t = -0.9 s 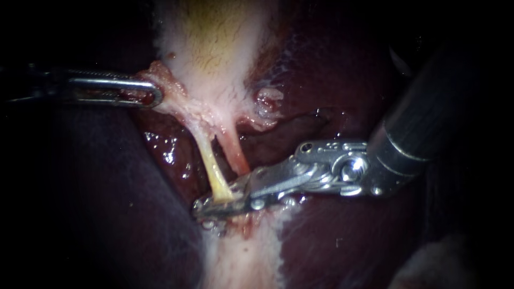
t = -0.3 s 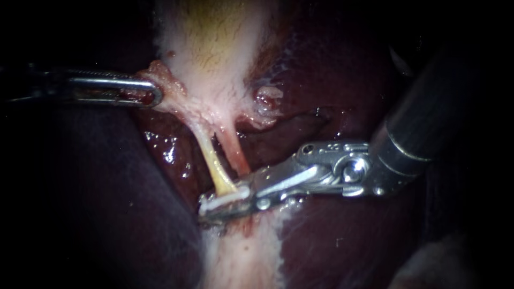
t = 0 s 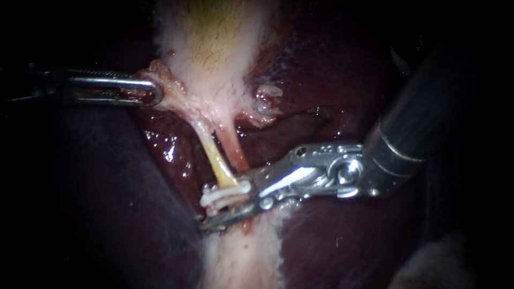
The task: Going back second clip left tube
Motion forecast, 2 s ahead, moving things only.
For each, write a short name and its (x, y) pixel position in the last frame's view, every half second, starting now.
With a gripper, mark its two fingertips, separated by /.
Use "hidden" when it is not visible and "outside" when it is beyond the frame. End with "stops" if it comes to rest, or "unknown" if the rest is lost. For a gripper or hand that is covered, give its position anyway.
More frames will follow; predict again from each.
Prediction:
white surgical clip: (226, 193) (218, 186) (214, 184) (214, 183) (221, 185)
white surgical clip: (226, 204) (219, 198) (216, 195) (215, 194) (222, 196)
left gripper: (161, 96)/(157, 90) (161, 97)/(157, 90) (161, 97)/(157, 91) (161, 97)/(157, 91) (181, 105)/(177, 98)
right gripper: (206, 208)/(200, 229) (221, 172)/(220, 212) (254, 156)/(254, 205) (289, 148)/(291, 199) (301, 144)/(305, 196)

